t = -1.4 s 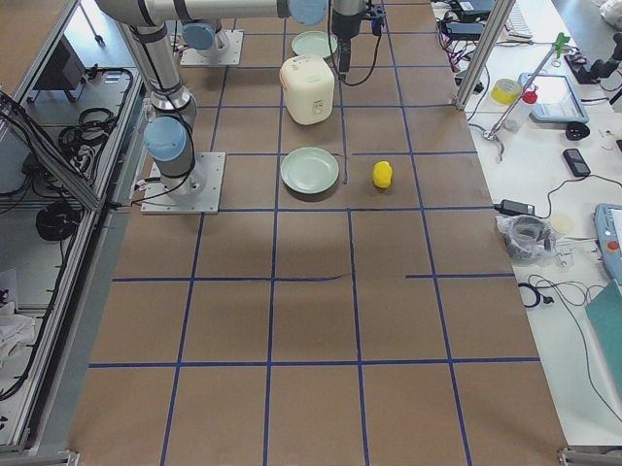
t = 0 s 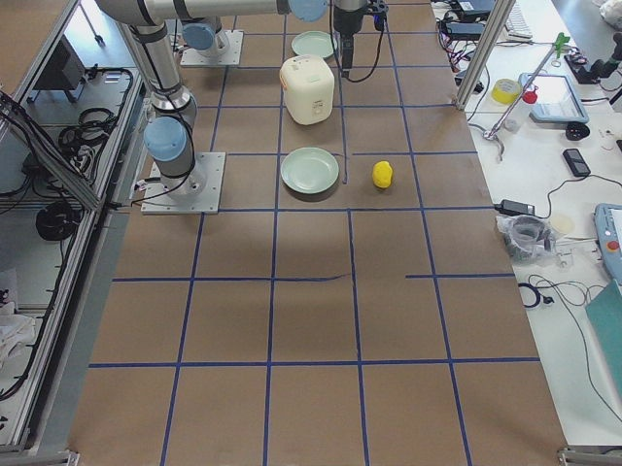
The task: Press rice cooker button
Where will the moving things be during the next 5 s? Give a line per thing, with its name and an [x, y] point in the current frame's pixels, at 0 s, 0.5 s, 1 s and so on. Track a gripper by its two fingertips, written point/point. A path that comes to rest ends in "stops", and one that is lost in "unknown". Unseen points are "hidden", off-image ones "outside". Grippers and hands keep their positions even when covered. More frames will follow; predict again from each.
black robot gripper: [345, 77]/[347, 77] [343, 79]/[345, 79] [340, 78]/[342, 78] [338, 75]/[340, 75] [330, 74]/[332, 74] [321, 73]/[323, 73] [312, 73]/[314, 73] [312, 76]/[313, 76] stops

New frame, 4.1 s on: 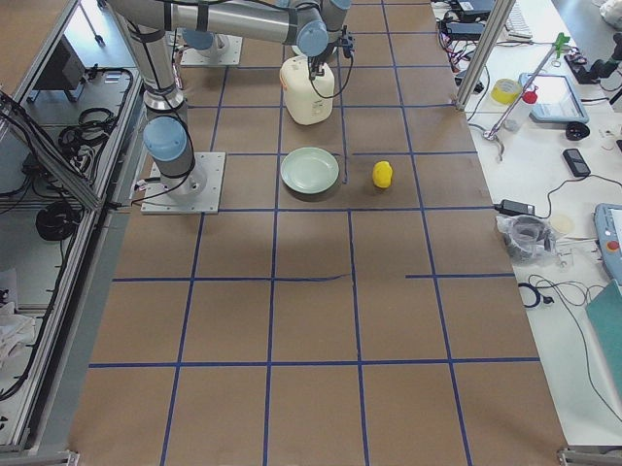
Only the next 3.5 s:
cream rice cooker: [307, 89] [307, 89] [307, 89] [307, 86] [306, 77] stops
black robot gripper: [311, 80]/[313, 80] [312, 79]/[314, 79] [313, 78]/[315, 78] [323, 64]/[325, 64] [339, 69]/[341, 69] [343, 74]/[345, 74] [344, 77]/[346, 77] [344, 81]/[346, 81]

